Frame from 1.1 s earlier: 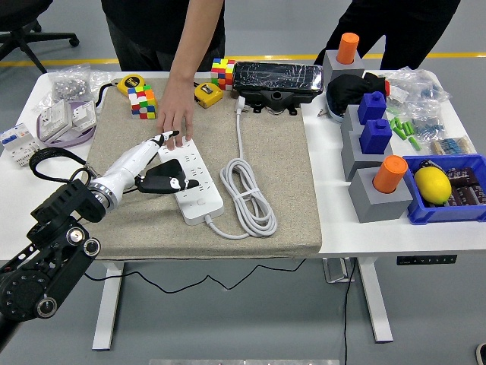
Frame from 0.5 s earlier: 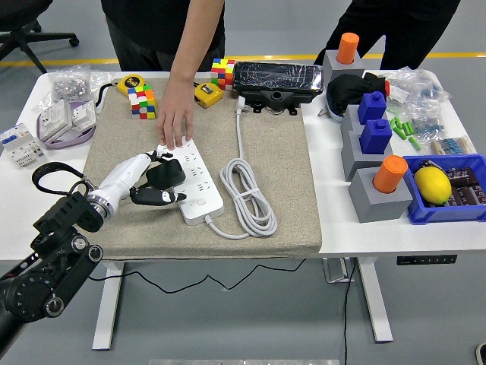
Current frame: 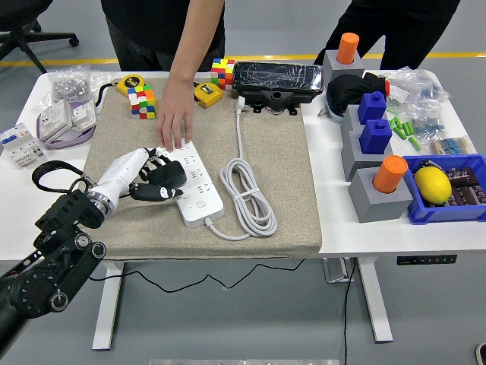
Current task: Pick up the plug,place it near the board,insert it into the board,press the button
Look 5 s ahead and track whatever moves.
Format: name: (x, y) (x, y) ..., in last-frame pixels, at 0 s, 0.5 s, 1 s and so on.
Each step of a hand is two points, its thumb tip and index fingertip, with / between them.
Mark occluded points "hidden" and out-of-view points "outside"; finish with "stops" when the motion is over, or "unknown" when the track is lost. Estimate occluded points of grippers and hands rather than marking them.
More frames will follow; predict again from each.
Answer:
black power adapter plug: (167, 176) (168, 176) (168, 177) (166, 178) (166, 175) (165, 163) (153, 155) (136, 171) (136, 188) (135, 192) (135, 193)
white and black robot hand: (182, 192)/(169, 160) (182, 190)/(169, 161) (181, 189)/(167, 161) (178, 187)/(163, 163) (176, 186)/(164, 160) (176, 175)/(163, 148) (165, 167)/(150, 141) (147, 183)/(134, 158) (146, 200)/(137, 172) (150, 195)/(140, 161) (144, 154)/(135, 124)
human hand: (159, 128)/(162, 146) (159, 128)/(162, 146) (159, 128)/(162, 146) (159, 128)/(162, 146) (159, 128)/(162, 146) (159, 127)/(162, 145) (159, 127)/(162, 144) (161, 126)/(163, 144) (161, 126)/(163, 143) (154, 95)/(158, 102) (144, 49)/(151, 40)

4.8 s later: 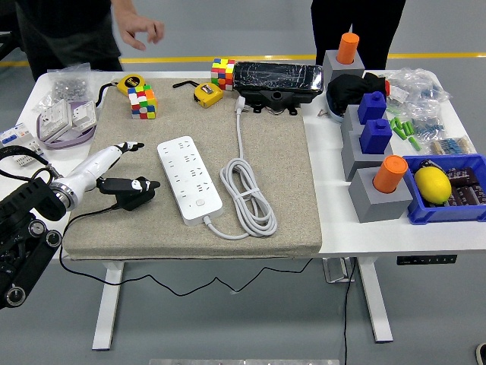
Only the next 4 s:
white and black robot hand: (159, 185)/(143, 145) (122, 107)/(125, 93) (79, 116)/(97, 115) (73, 115)/(89, 115) (75, 116)/(82, 114) (86, 119)/(82, 112) (93, 121)/(85, 116) (95, 122)/(89, 120) (96, 121)/(90, 119)

